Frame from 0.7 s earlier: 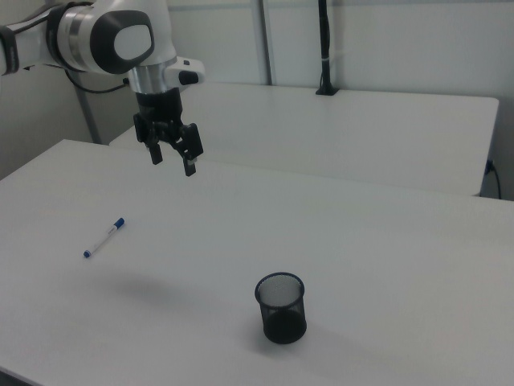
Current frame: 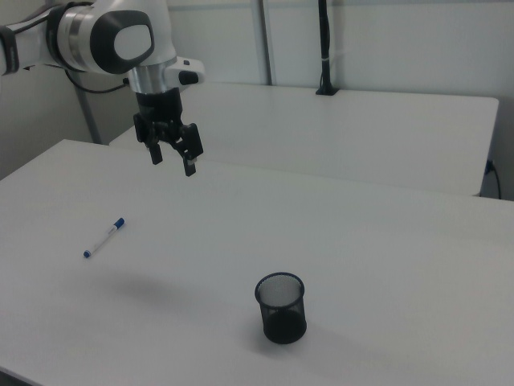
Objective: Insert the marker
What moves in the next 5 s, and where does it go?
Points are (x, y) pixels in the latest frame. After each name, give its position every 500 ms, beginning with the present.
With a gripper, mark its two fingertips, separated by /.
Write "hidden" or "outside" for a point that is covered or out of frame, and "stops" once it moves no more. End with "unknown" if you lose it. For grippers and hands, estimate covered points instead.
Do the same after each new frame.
blue and white marker: (104, 237) (104, 237) (104, 237) (104, 237) (104, 237) (104, 237) (104, 237) (104, 237) (104, 237) (107, 233) (120, 215)
gripper: (191, 174)/(161, 164) (191, 174)/(161, 164) (190, 176)/(160, 165) (190, 178)/(160, 168) (170, 185)/(139, 177) (163, 204)/(133, 198) (140, 219)/(114, 213) (128, 229)/(106, 223) (125, 237)/(107, 231) (120, 234)/(111, 232) (118, 233)/(114, 232)

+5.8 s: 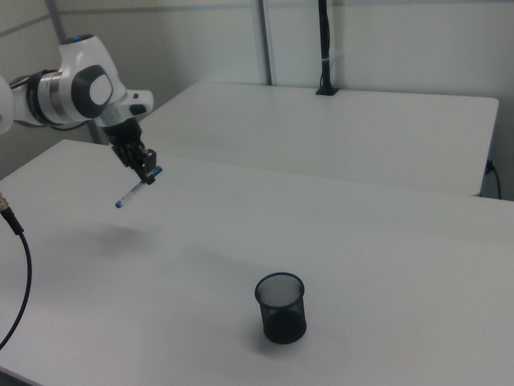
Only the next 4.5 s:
blue and white marker: (139, 187) (181, 189) (219, 210) (257, 234) (294, 258) (296, 273) (295, 281) (293, 287) (291, 296) (288, 305)
gripper: (152, 182)/(148, 180) (195, 179)/(190, 177) (240, 204)/(234, 201) (289, 227)/(283, 223) (310, 252)/(304, 248) (316, 266)/(310, 263) (310, 276)/(304, 272) (314, 279)/(302, 271) (319, 277)/(304, 266) (295, 217)/(265, 199)

